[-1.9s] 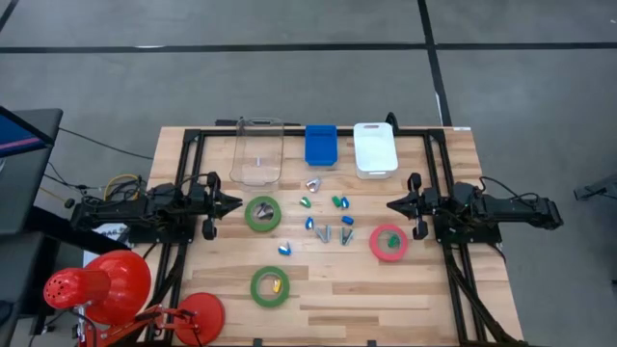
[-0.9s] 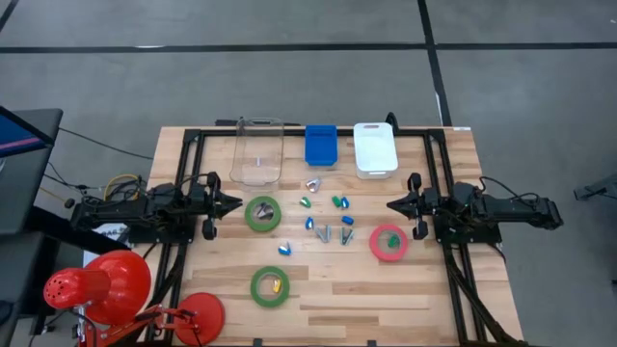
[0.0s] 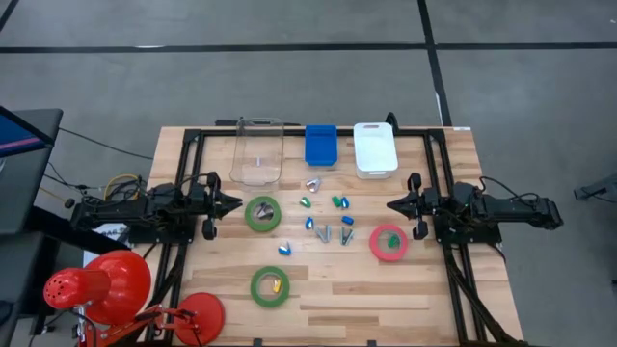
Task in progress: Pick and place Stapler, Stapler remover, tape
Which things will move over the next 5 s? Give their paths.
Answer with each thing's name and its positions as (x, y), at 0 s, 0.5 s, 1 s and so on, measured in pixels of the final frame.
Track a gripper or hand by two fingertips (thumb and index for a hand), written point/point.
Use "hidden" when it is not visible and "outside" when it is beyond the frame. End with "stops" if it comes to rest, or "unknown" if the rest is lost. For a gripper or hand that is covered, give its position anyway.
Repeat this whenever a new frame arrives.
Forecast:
hand on the left: outside outside outside outside outside outside outside outside outside (244, 14)/(249, 20) (135, 46)/(140, 55)
robot's right gripper: (387, 204)/(387, 204) (387, 204)/(387, 204) (387, 204)/(387, 204) (387, 204)/(387, 204) (389, 202)/(389, 202) (393, 194)/(393, 194) (408, 178)/(408, 178) (420, 168)/(420, 168) (411, 159)/(411, 159) (401, 153)/(401, 153) (381, 170)/(381, 170)

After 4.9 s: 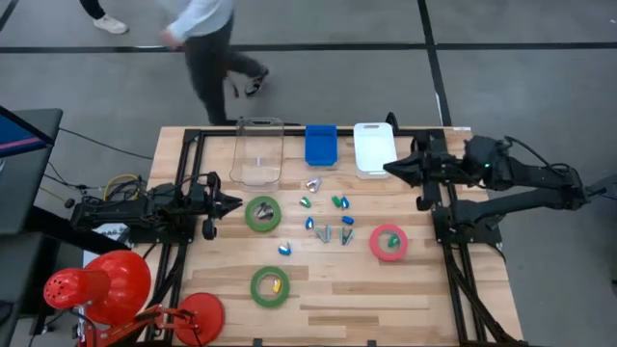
pink tape roll: (389, 243) (389, 243) (389, 243) (389, 243) (389, 243) (389, 243) (389, 243) (389, 243) (391, 244) (390, 240) (377, 223)
hand on the left: (162, 38)/(167, 46) (28, 81)/(31, 91) outside (2, 52)/(2, 64) outside outside outside outside outside outside outside
robot's right gripper: (384, 167)/(384, 167) (373, 184)/(373, 184) (372, 204)/(372, 204) (380, 218)/(380, 215) (382, 233)/(378, 219) (384, 238)/(378, 223) (385, 239)/(379, 225) (384, 236)/(380, 226) (383, 233)/(382, 229) (387, 230)/(386, 227) (376, 218)/(374, 215)

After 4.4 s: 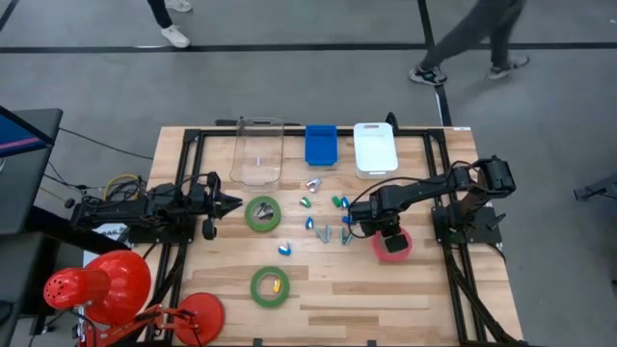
pink tape roll: (392, 244) (379, 226) (366, 209) (355, 195) (336, 184) (332, 179) (322, 171) (315, 168) (310, 172) (307, 177) (305, 181)
robot's left gripper: (242, 201)/(242, 204) (242, 201)/(242, 204) (242, 201)/(242, 204) (242, 201)/(242, 203) (233, 194)/(232, 196) (246, 186)/(244, 195) (263, 184)/(257, 200) (282, 181)/(275, 199) (299, 179)/(293, 198) (304, 184)/(299, 201) (303, 187)/(299, 198)
robot's right gripper: (388, 232)/(386, 228) (379, 221)/(378, 217) (366, 195)/(366, 191) (357, 180)/(357, 175) (341, 169)/(342, 164) (336, 165)/(337, 160) (327, 154)/(329, 149) (322, 151)/(323, 146) (319, 157)/(320, 152) (308, 168)/(309, 162) (309, 164)/(310, 159)

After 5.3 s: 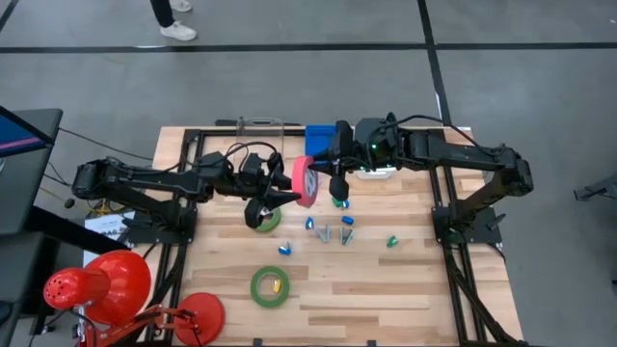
pink tape roll: (305, 181) (305, 181) (303, 171) (300, 161) (290, 149) (268, 136) (258, 137) (261, 141) (268, 146) (277, 151) (277, 151)
hand on the left: outside outside outside outside outside outside (521, 16)/(528, 20) (415, 21)/(420, 26) (323, 29)/(327, 34) (238, 39)/(244, 44) (125, 35)/(134, 39)
robot's left gripper: (303, 189)/(300, 197) (302, 190)/(300, 197) (302, 187)/(300, 191) (304, 173)/(303, 177) (295, 156)/(295, 159) (275, 141)/(277, 144) (267, 146)/(270, 148) (268, 149)/(271, 151) (265, 146)/(274, 153) (264, 141)/(272, 149) (277, 142)/(283, 149)
robot's right gripper: (309, 164)/(310, 159) (309, 166)/(310, 158) (317, 165)/(319, 148) (349, 154)/(350, 139) (346, 159)/(348, 148) stops

